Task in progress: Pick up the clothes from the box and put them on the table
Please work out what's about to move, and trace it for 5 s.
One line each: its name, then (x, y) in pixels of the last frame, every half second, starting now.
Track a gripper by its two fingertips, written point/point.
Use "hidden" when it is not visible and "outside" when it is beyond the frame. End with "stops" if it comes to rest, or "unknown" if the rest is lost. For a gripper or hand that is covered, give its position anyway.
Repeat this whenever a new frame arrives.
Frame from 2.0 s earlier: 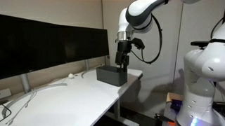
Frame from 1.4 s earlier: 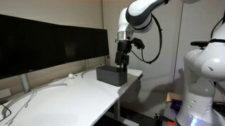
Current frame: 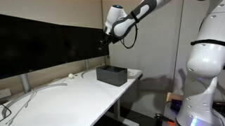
gripper: (106, 48)/(100, 51) (110, 51)/(104, 55) (108, 58)/(102, 61) (110, 60)/(105, 63) (110, 61)/(105, 64) (110, 61)/(105, 64) (108, 63)/(102, 66) (108, 67)/(103, 71) (109, 69)/(104, 73) stops

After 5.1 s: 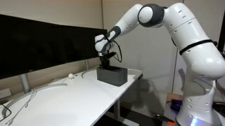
gripper: (108, 70)/(105, 72) (107, 71)/(106, 72) (109, 69)/(106, 71) (111, 68)/(105, 71) (111, 70)/(105, 73) (112, 69)/(106, 72) (113, 70)/(107, 73) (112, 70)/(107, 73) (111, 70)/(109, 71) stops

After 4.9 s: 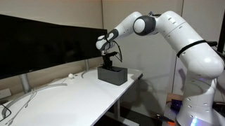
gripper: (110, 70)/(109, 71) (107, 70)/(106, 70) (104, 67)/(103, 67) (107, 67)/(104, 69) (111, 70)/(104, 73) (112, 69)/(106, 73) (110, 71)/(107, 72) (109, 71)/(107, 72) (112, 69)/(107, 70) (112, 71)/(105, 73) (112, 71)/(106, 73)

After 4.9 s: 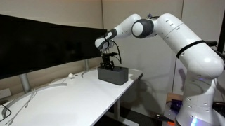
dark grey box: (113, 75) (113, 75) (113, 75) (113, 75) (113, 75) (113, 75) (107, 75) (104, 75) stops
folded navy garment: hidden hidden hidden hidden (114, 74) (113, 74) (108, 73) (104, 70) (102, 64) (95, 59) (86, 55)
gripper: (112, 71)/(106, 73) (112, 71)/(105, 73) (113, 73)/(106, 73) (112, 73)/(106, 74) (110, 74)/(108, 74) (110, 74)/(109, 74) (104, 70)/(103, 70) (100, 64)/(99, 64) (99, 57)/(98, 57) (96, 49)/(95, 49) (89, 45)/(88, 45)

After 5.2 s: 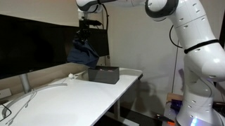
folded navy garment: (83, 54) (71, 58) (60, 63) (53, 78) (58, 90) (73, 94) (76, 97) (76, 99) stops
gripper: (85, 44)/(84, 44) (73, 44)/(72, 44) (63, 51)/(61, 51) (55, 63)/(54, 64) (59, 75)/(58, 76) (75, 83)/(74, 84) (78, 86)/(76, 86) (74, 86)/(69, 91) (77, 87)/(68, 95) (75, 75)/(65, 82) (85, 60)/(78, 64)

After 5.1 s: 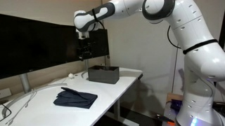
gripper: (89, 58)/(82, 61) (102, 54)/(97, 57) (107, 57)/(102, 60) (108, 62)/(104, 65) (105, 67)/(102, 69) (106, 69)/(102, 72) (105, 73)/(101, 75) (105, 74)/(103, 74) (102, 75)/(102, 75) (99, 72)/(99, 72) (96, 60)/(96, 60)

